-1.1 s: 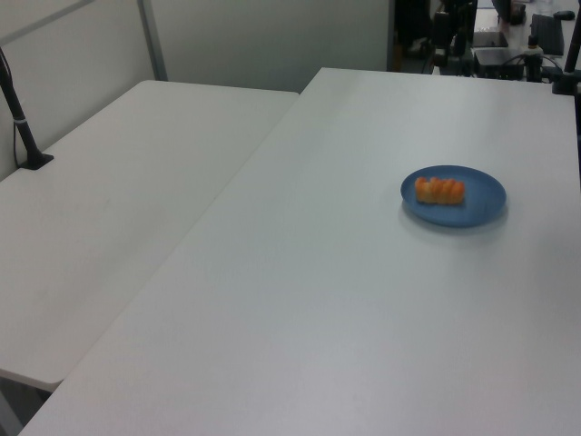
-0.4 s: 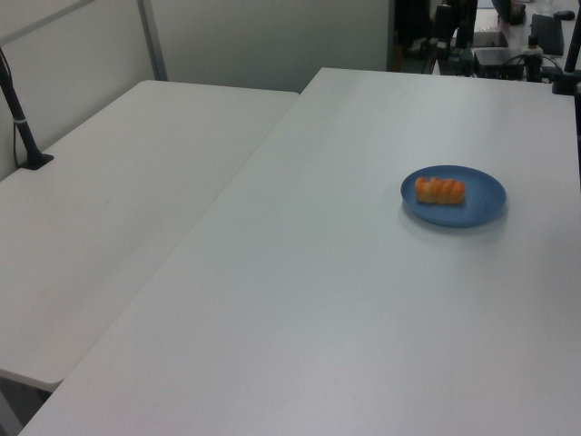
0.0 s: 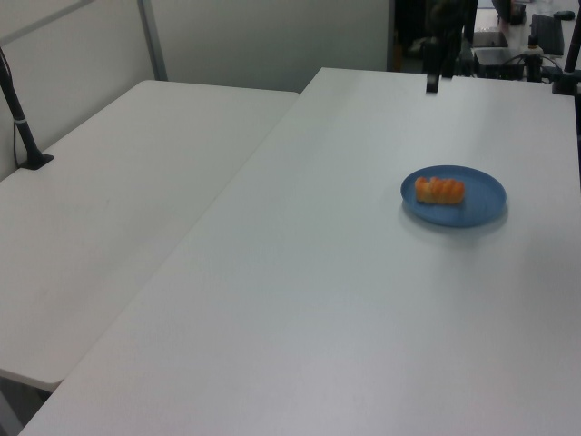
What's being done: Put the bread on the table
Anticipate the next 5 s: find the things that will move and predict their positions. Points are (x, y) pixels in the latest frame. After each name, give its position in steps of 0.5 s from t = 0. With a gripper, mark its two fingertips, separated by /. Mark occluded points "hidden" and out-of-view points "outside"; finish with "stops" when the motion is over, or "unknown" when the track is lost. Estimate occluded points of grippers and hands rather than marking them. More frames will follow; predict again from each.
orange bread loaf: (440, 191) (440, 191) (440, 192) (434, 152) (433, 89) (424, 77) (410, 99) (404, 109) stops
gripper: (444, 85)/(430, 99) (441, 162)/(431, 181) (442, 187)/(437, 202) (437, 169)/(435, 175) (432, 78)/(430, 80) (428, 82)/(427, 84) (408, 104)/(406, 107) (409, 101)/(400, 119) (407, 87)/(396, 108) (410, 69)/(396, 86) (445, 56)/(431, 70)

